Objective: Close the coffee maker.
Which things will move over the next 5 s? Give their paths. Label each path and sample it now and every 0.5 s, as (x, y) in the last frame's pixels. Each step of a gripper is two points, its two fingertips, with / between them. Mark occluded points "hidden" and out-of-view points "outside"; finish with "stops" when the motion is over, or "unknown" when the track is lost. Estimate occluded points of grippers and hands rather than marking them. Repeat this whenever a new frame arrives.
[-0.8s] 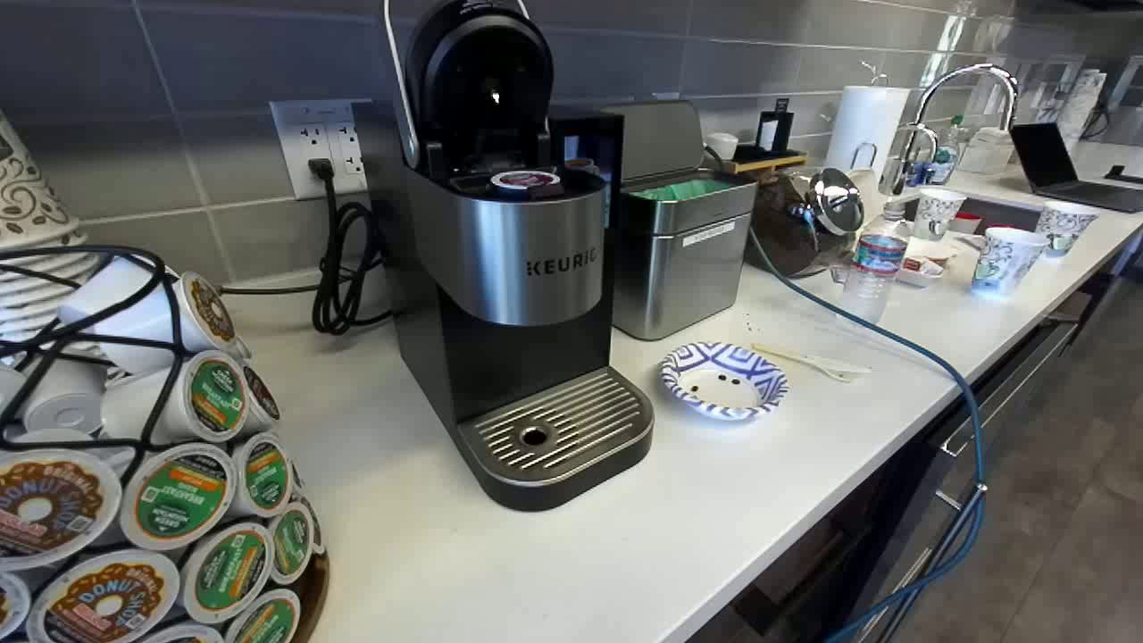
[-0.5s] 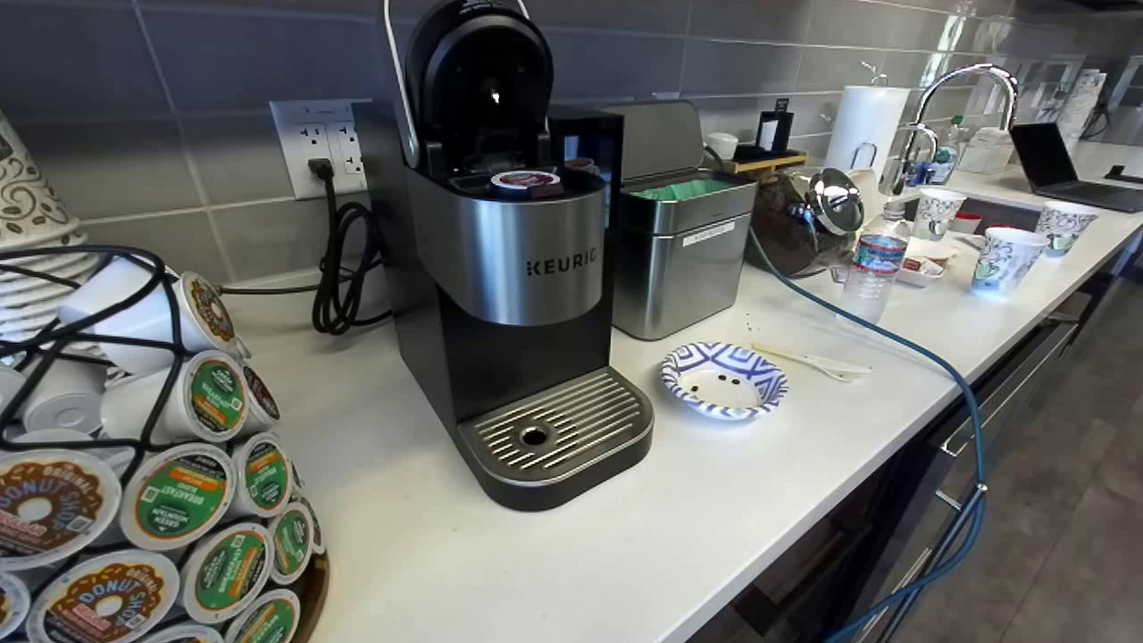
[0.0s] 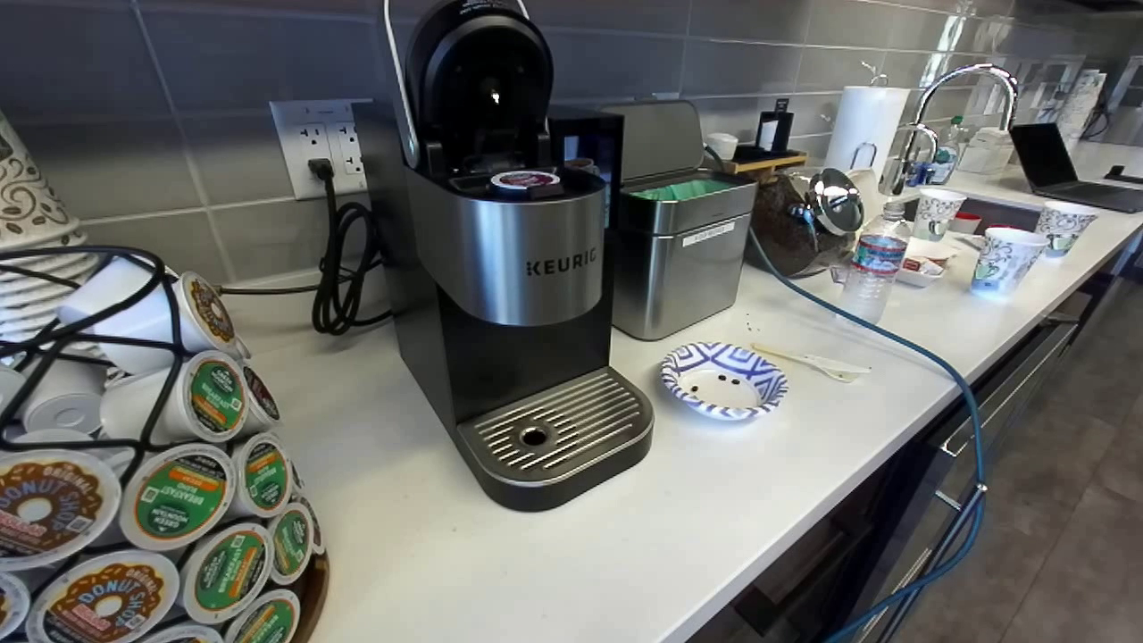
black robot gripper: outside outside outside outside outside outside (739, 25)/(745, 34) (666, 35)/(670, 42) (630, 15)/(634, 21) (590, 2)/(594, 7) (537, 4)/(540, 11)

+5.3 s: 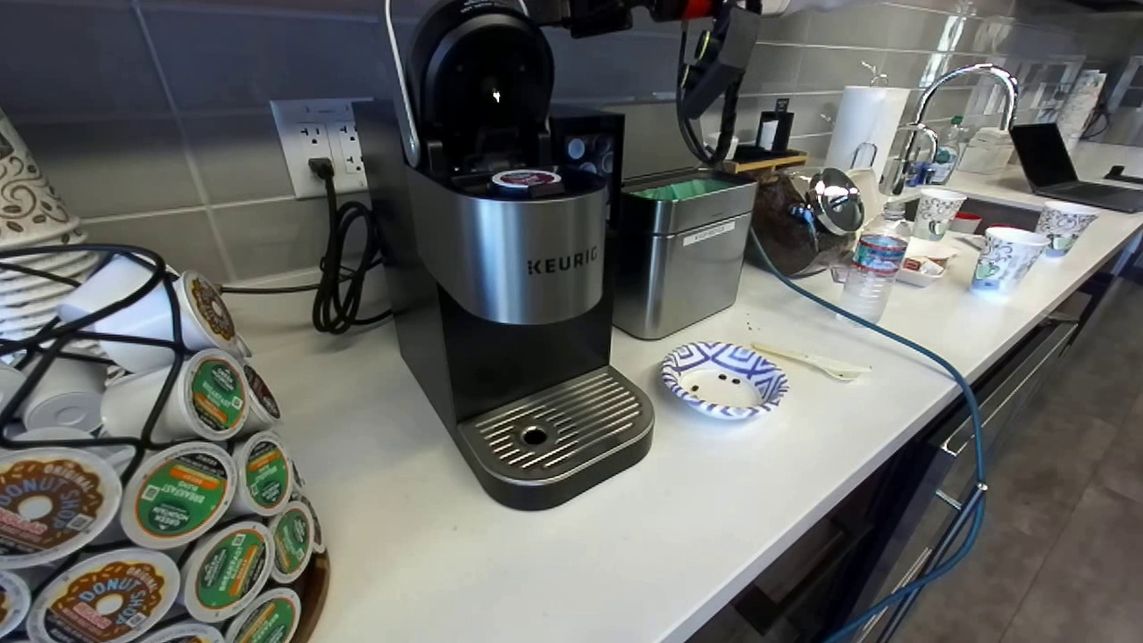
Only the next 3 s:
coffee maker lid with silver handle: (475, 68) (476, 68) (478, 68) (490, 92) (505, 129) (507, 151) (507, 152)
black robot gripper: (505, 9)/(509, 16) (494, 19)/(498, 26) (493, 26)/(497, 33) (528, 46)/(532, 53) (568, 64)/(573, 71) (596, 78)/(602, 87) (706, 97)/(712, 105)

